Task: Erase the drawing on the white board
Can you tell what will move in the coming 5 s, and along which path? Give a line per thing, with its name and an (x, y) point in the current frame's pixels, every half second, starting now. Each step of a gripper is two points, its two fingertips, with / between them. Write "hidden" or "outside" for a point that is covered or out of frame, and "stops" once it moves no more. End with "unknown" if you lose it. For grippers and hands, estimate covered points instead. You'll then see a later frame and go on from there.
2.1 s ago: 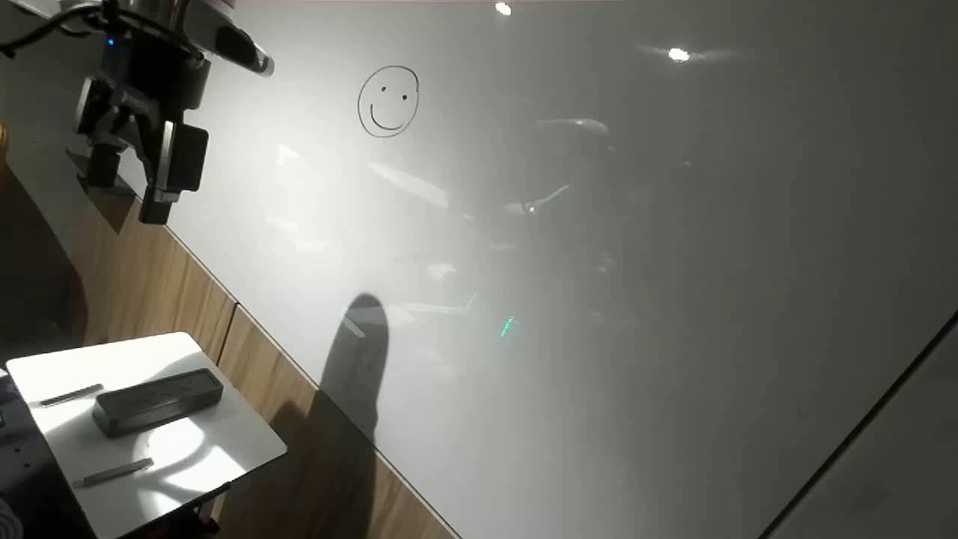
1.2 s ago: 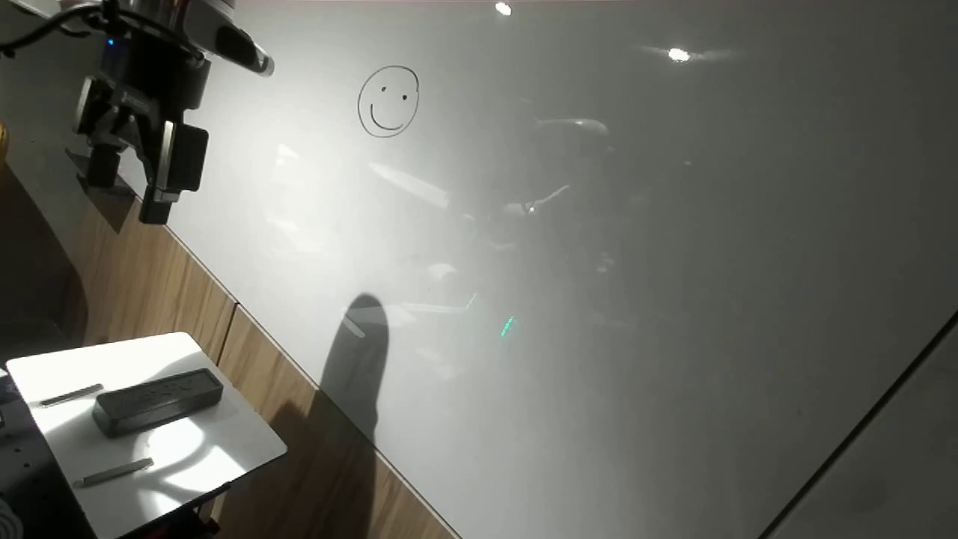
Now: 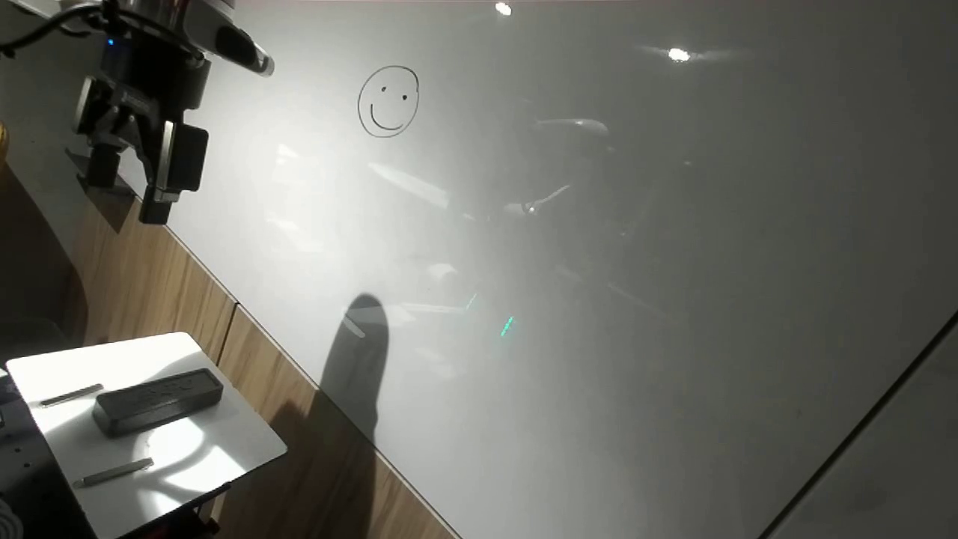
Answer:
gripper: (148, 222)/(90, 189) (148, 222)/(90, 189) (148, 222)/(90, 189) (148, 222)/(90, 189) (148, 222)/(90, 189) (165, 215)/(111, 184) (194, 229)/(150, 204) (208, 313)/(166, 289) (181, 369)/(139, 339) (181, 397)/(138, 364) (171, 409)/(128, 375)

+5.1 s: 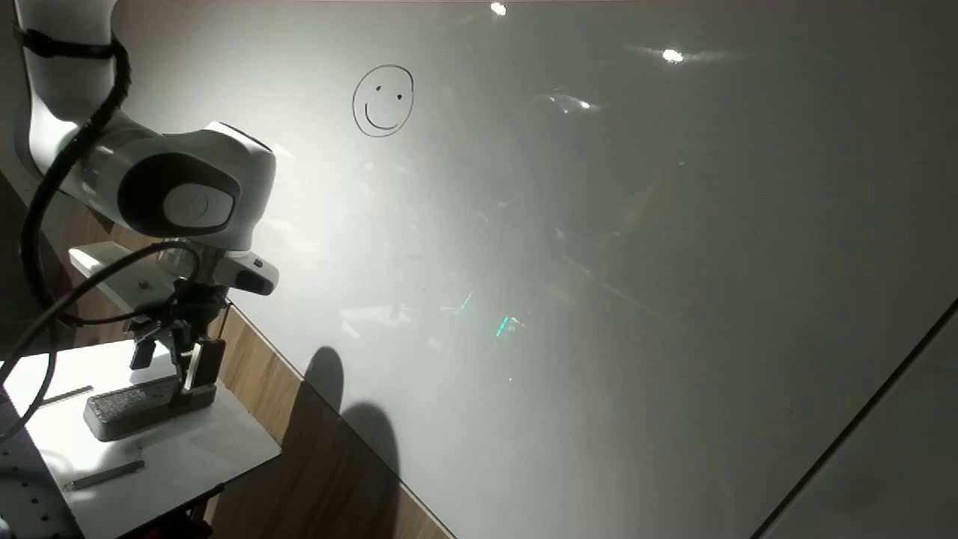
dark whiteboard eraser: (150, 406) (150, 406) (154, 398) (158, 389) (177, 362) (233, 283) (287, 218) (344, 178) (349, 159) (350, 143) (354, 124)
gripper: (171, 409)/(128, 376) (180, 413)/(137, 379) (170, 418)/(135, 390) (161, 412)/(133, 394) (188, 373)/(160, 358) (248, 283)/(220, 272) (301, 217)/(275, 208) (359, 178)/(333, 170) (361, 165)/(336, 157) (363, 141)/(338, 134) (361, 134)/(336, 127)

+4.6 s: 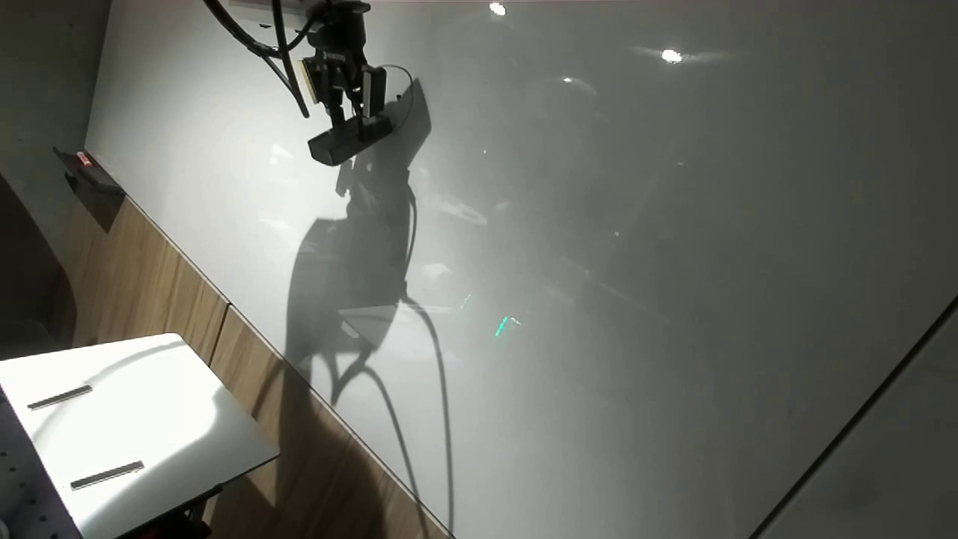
dark whiteboard eraser: (350, 139) (355, 120) (362, 101) (372, 85) (386, 77) (373, 121) (357, 175) (352, 172) (350, 148) (350, 124) (351, 99)
gripper: (363, 140)/(338, 133) (362, 130)/(338, 123) (376, 99)/(351, 94) (386, 85)/(361, 81) (404, 72)/(378, 69) (389, 119)/(364, 114) (367, 182)/(343, 175) (360, 187)/(335, 180) (354, 154)/(330, 148) (380, 99)/(355, 94) (390, 56)/(365, 53)

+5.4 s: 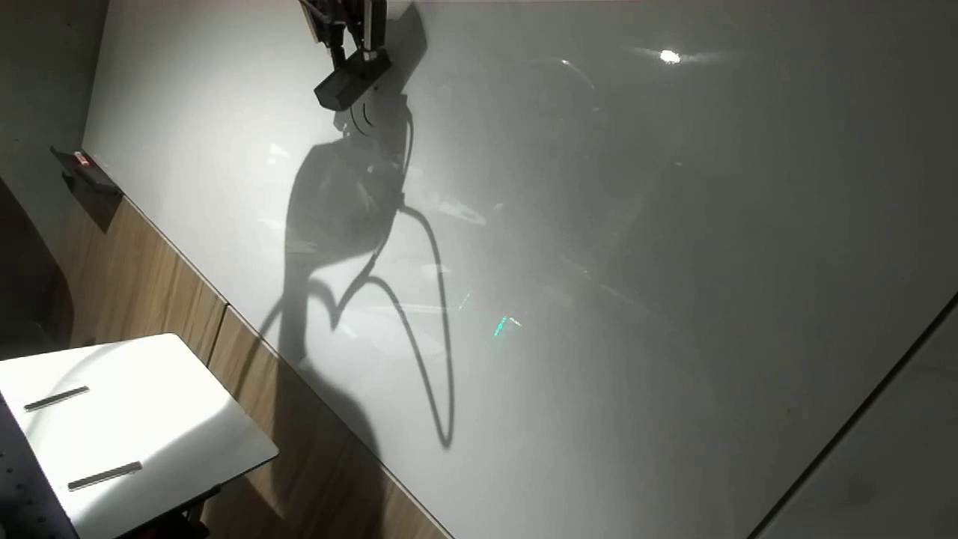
dark whiteboard eraser: (352, 79) (346, 119) (341, 159) (342, 158) (348, 123) (360, 87) (347, 67) (336, 87) (331, 107) (341, 106) (346, 93)
gripper: (365, 80)/(340, 76) (344, 141)/(320, 136) (346, 178)/(322, 172) (356, 160)/(332, 154) (359, 122)/(335, 117) (376, 80)/(352, 77) (363, 66)/(338, 62) (335, 87)/(310, 84) (344, 105)/(320, 103) (354, 110)/(330, 108) (365, 78)/(341, 76)

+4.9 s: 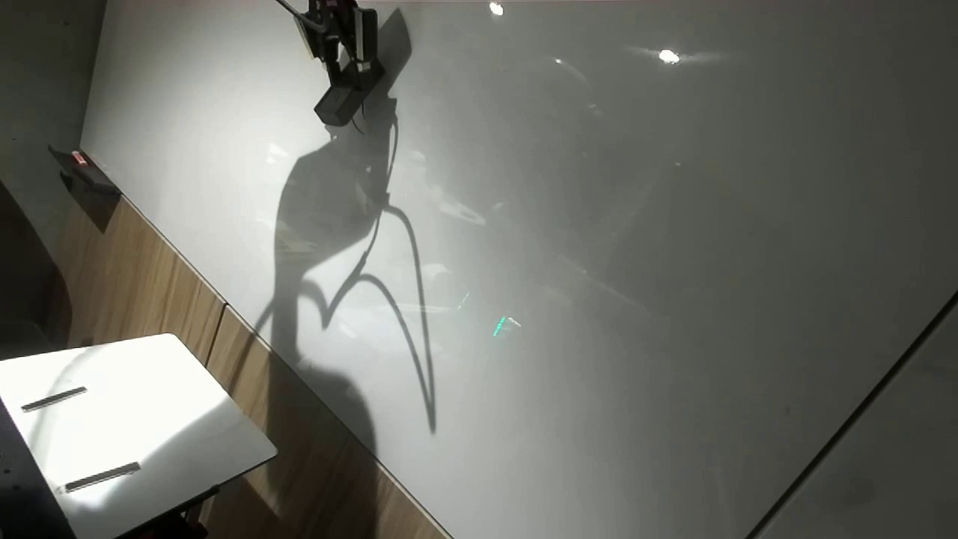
dark whiteboard eraser: (349, 91) (339, 98) (329, 105) (335, 136) (344, 156) (356, 161) (363, 121) (370, 77) (370, 65) (334, 118) (278, 181)
gripper: (362, 88)/(338, 87) (368, 67)/(344, 65) (342, 94)/(318, 93) (341, 137)/(317, 136) (361, 158)/(338, 157) (366, 157)/(343, 156) (364, 124)/(341, 123) (374, 64)/(351, 65) (385, 51)/(361, 53) (345, 108)/(320, 107) (298, 175)/(271, 171)

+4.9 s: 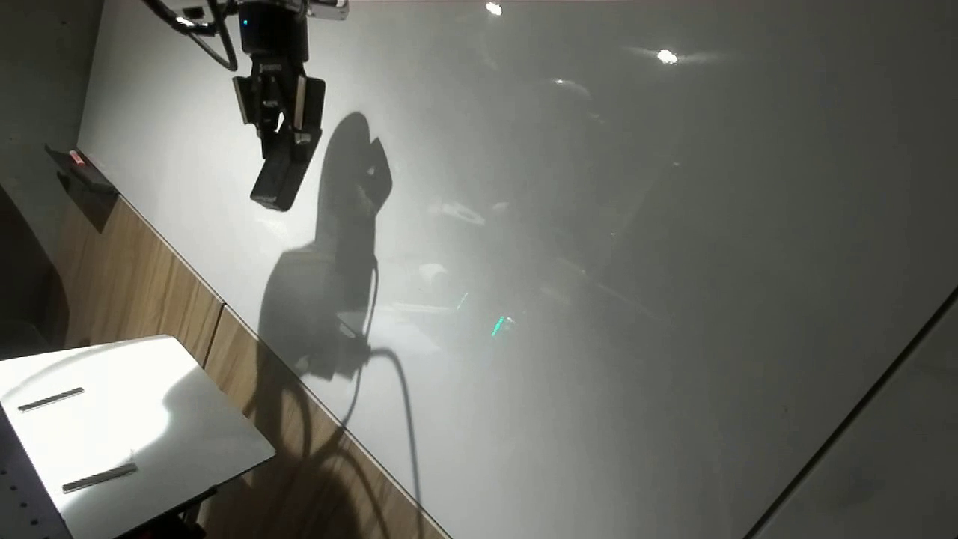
dark whiteboard eraser: (284, 169) (234, 255) (181, 326) (171, 352) (160, 372) (169, 380) (183, 379) (177, 384) (175, 393) (181, 403) (181, 403)
gripper: (302, 162)/(276, 159) (250, 255)/(222, 248) (206, 322)/(178, 311) (192, 349)/(164, 337) (181, 367)/(154, 354) (190, 376)/(164, 362) (205, 378)/(180, 364) (201, 382)/(176, 368) (195, 385)/(170, 371) (187, 400)/(148, 378) (181, 406)/(136, 380)

